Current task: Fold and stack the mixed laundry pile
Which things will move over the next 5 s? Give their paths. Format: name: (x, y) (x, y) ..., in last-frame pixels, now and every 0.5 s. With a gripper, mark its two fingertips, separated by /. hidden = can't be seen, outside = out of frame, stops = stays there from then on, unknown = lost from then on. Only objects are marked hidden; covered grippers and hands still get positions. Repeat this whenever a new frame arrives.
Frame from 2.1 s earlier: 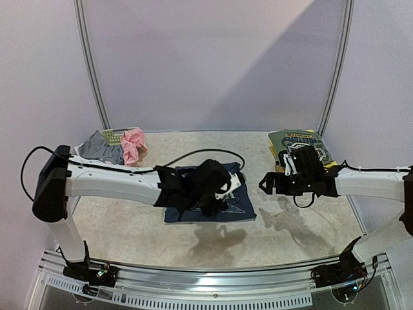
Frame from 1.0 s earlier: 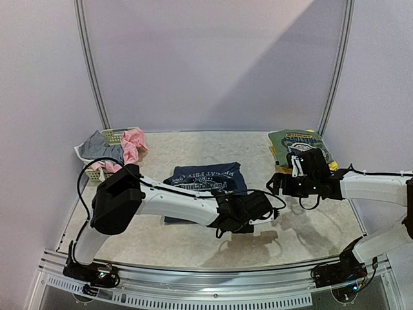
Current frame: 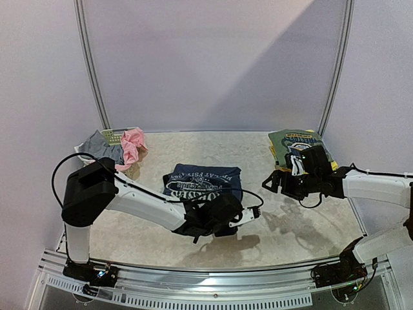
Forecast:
navy printed T-shirt: (203, 192) (203, 193) (203, 194) (204, 194) (204, 194) (205, 194) (206, 196) (221, 193) (240, 178) (261, 161) (279, 148)
robot's left gripper: (234, 214)/(234, 214) (230, 210)/(230, 210) (228, 205)/(228, 206) (229, 202)/(229, 202) (229, 201)/(229, 201) (232, 204)/(232, 204) (236, 208)/(243, 231) (213, 199)/(226, 223) (192, 200)/(207, 221) (179, 197)/(196, 217) (178, 198)/(195, 218)
robot's right gripper: (263, 184)/(282, 191) (249, 185)/(264, 197) (234, 188)/(249, 201) (226, 186)/(239, 199) (223, 184)/(232, 196) (224, 190)/(227, 195) (225, 189)/(226, 190) (239, 184)/(241, 184) (256, 160)/(257, 160) (270, 138)/(272, 137) (287, 122)/(288, 121)

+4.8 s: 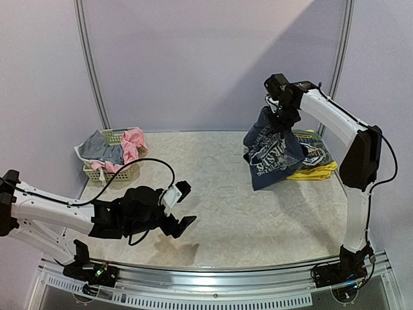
navy printed T-shirt: (274, 151) (287, 143) (297, 145) (298, 146) stops
robot's left gripper: (178, 198)/(195, 218) (179, 198)/(196, 217) (180, 201)/(196, 221) (182, 202)/(199, 222) (183, 202)/(199, 222) (184, 201)/(200, 221) (184, 202)/(200, 222) (187, 203)/(202, 223) (186, 203)/(202, 223) (189, 203)/(205, 222) (190, 201)/(206, 220)
robot's right gripper: (281, 127)/(282, 126) (298, 120)/(299, 119) (312, 123)/(313, 123) (316, 127)/(317, 126) (316, 131)/(319, 129) (312, 131)/(329, 125) (293, 134)/(306, 135) (287, 154)/(295, 157) (296, 123)/(305, 127) (305, 126)/(313, 130) (307, 131)/(315, 136)

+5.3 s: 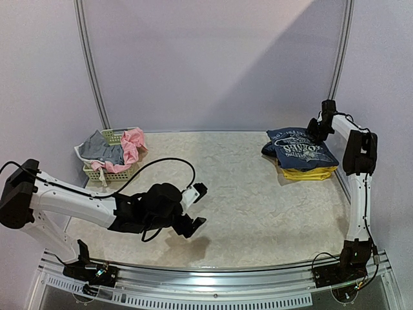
robot's left gripper: (188, 201)/(205, 220) (184, 196)/(202, 215) (179, 193)/(198, 211) (171, 188)/(192, 204) (148, 166)/(171, 178) (122, 149)/(146, 154) (109, 137)/(130, 137) (112, 135)/(128, 131) (91, 150)/(107, 145) (77, 147)/(93, 141) (76, 147)/(88, 141)
robot's right gripper: (307, 131)/(315, 136) (303, 116)/(313, 122) (291, 107)/(306, 113) (277, 104)/(297, 109) (264, 106)/(284, 108) (260, 117)/(279, 119) (264, 134)/(283, 136) (265, 146)/(283, 148) (262, 151)/(280, 153) (258, 156)/(276, 158) (256, 160)/(274, 161)

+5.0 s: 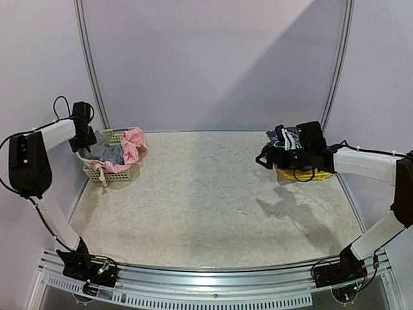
grey button-up shirt: (101, 149) (101, 149) (101, 149) (101, 149) (101, 149) (104, 146) (158, 151) (200, 171) (212, 182) (207, 185) (206, 186)
robot's left gripper: (76, 147)/(88, 142) (83, 144)/(83, 144) (81, 145)/(84, 144) (79, 148)/(84, 146) (81, 151)/(81, 151) (100, 128)/(100, 128) (155, 93)/(155, 93) (205, 139)/(205, 139) (221, 153)/(222, 154) (190, 139)/(214, 148) (154, 166)/(172, 170)
robot's right gripper: (256, 160)/(274, 162) (255, 160)/(272, 162) (254, 160)/(272, 162) (253, 161)/(271, 163) (253, 161)/(270, 162) (252, 158)/(270, 159) (255, 146)/(274, 147) (263, 144)/(282, 145) (261, 156)/(280, 157) (260, 156)/(277, 157) (252, 155)/(270, 156)

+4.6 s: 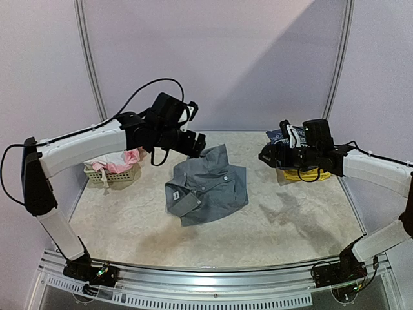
grey button-up shirt: (206, 186) (206, 186) (206, 186) (206, 186) (207, 186) (208, 185) (210, 183) (210, 187) (210, 186) (208, 176) (202, 150)
robot's left gripper: (179, 138)/(204, 146) (157, 169)/(174, 173) (166, 171)/(179, 172) (177, 170)/(177, 170) (175, 173)/(175, 173) (170, 168)/(182, 168) (178, 167)/(188, 167) (183, 167)/(191, 167) (192, 172)/(192, 172) (183, 146)/(183, 146) (168, 106)/(168, 106)
robot's right gripper: (259, 156)/(277, 158) (251, 155)/(268, 156) (237, 145)/(255, 148) (215, 142)/(231, 146) (220, 157)/(221, 157) (222, 148)/(222, 148) (223, 151)/(223, 151) (224, 159)/(225, 159) (225, 159)/(225, 159) (221, 138)/(222, 138) (232, 95)/(233, 96)

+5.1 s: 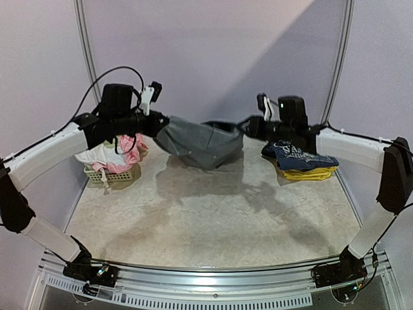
grey button-up shirt: (200, 142) (192, 172) (188, 178) (188, 180) (190, 178) (197, 181) (202, 190) stops
robot's left gripper: (168, 122)/(168, 122) (157, 176)/(165, 179) (157, 167)/(175, 172) (172, 159)/(186, 163) (184, 167)/(184, 167) (172, 164)/(172, 164) (177, 188)/(177, 188) (163, 176)/(183, 190) (204, 180)/(222, 190) (207, 186)/(217, 191) (200, 187)/(200, 187)
robot's right gripper: (237, 126)/(244, 128) (232, 147)/(244, 151) (201, 162)/(218, 156) (204, 167)/(216, 161) (214, 162)/(215, 161) (262, 162)/(263, 162) (247, 171)/(261, 172) (229, 159)/(246, 156) (238, 172)/(258, 168) (247, 171)/(267, 167) (247, 167)/(267, 164)

